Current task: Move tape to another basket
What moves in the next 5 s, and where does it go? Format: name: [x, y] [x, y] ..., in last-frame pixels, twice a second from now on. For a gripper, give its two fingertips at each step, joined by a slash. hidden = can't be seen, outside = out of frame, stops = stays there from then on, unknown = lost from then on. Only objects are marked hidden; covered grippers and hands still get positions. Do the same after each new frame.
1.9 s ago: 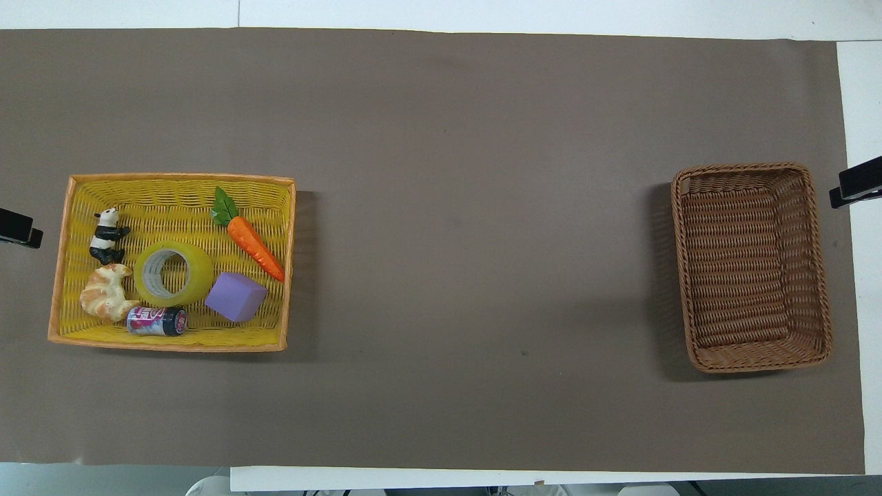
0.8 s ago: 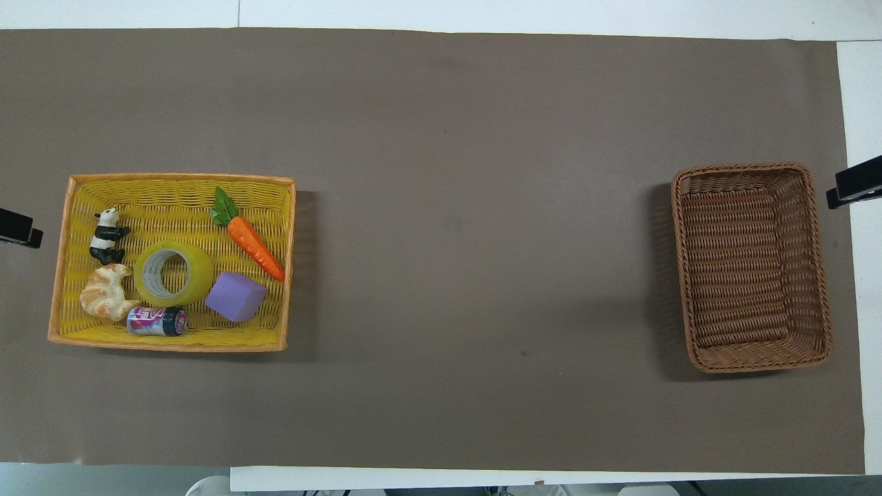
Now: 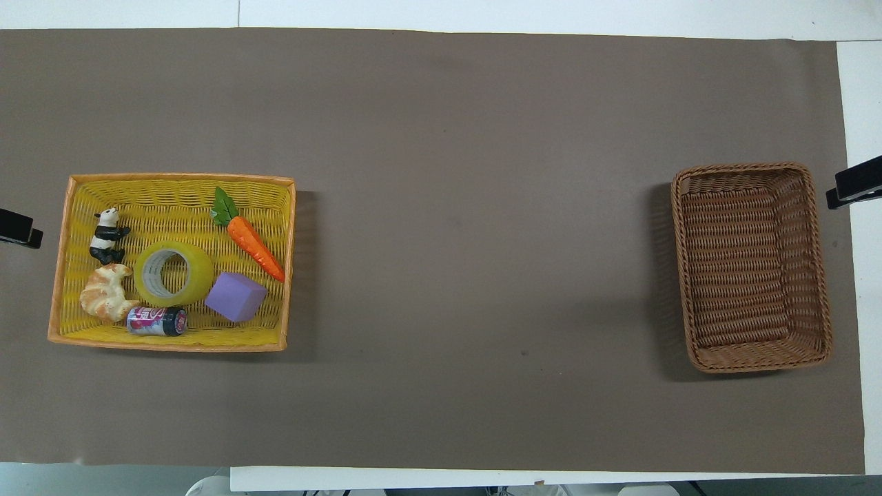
yellow tape roll: [174, 274] [174, 274] [174, 274] [174, 274] [174, 274] [175, 272] [178, 270] [158, 231] [277, 211] [369, 221] [386, 233]
robot's left gripper: [31, 239]/outside [40, 240]/outside [118, 266]/[59, 266] [152, 268]/[100, 269] [162, 270]/[120, 271] [161, 271]/[143, 272] [161, 270]/[149, 271] [139, 234]/[126, 236] [258, 215]/[245, 218] [350, 227]/[337, 230] [366, 237]/[353, 240]
robot's right gripper: outside/[834, 200] outside/[834, 200] outside/[834, 200] outside/[834, 200] outside/[834, 200] outside/[834, 200] outside/[834, 200] outside/[835, 200] [872, 199]/[813, 203] [749, 201]/[725, 198] [608, 194]/[588, 189]

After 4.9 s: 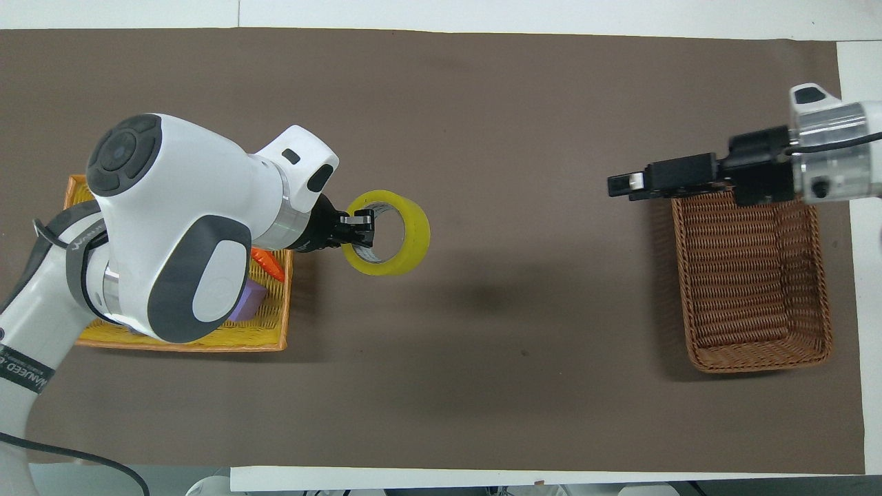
yellow tape roll: [386, 233] [387, 234] [389, 236] [390, 237] [389, 236] [389, 234] [424, 225] [571, 225] [703, 253] [746, 278] [744, 285]
robot's left gripper: [366, 238]/[353, 240] [367, 239]/[354, 241] [368, 239]/[355, 241] [370, 241]/[357, 243] [369, 240]/[356, 242] [368, 239]/[355, 242] [372, 233]/[326, 243] [207, 213]/[148, 225] [99, 228]/[34, 231] [83, 225]/[13, 226] [81, 226]/[11, 226]
robot's right gripper: [630, 193]/[611, 188] [496, 204]/[472, 193] [444, 229]/[415, 217] [423, 242]/[393, 230] [422, 236]/[400, 227] [420, 236]/[403, 229] [435, 226]/[419, 219] [603, 214]/[594, 208] [756, 248]/[755, 245] [762, 273]/[761, 275] [761, 274]/[759, 279]

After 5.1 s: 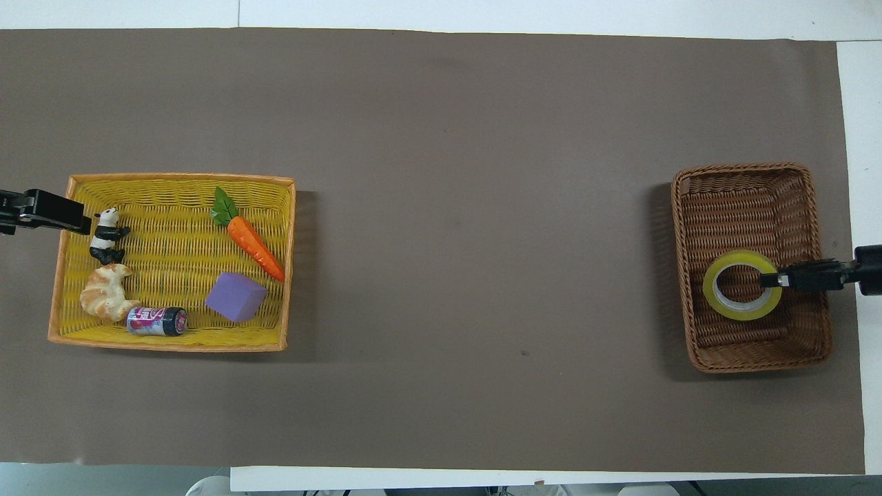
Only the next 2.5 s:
robot's left gripper: [81, 226]/[11, 226] [81, 226]/[10, 226] [81, 226]/[10, 226] [81, 226]/[10, 226] [75, 217]/[4, 218] [60, 213]/outside
robot's right gripper: [760, 274]/[758, 279] [782, 260]/[774, 273] [825, 226]/[793, 243] [863, 213]/[800, 218] outside/[854, 241] outside/[836, 226]

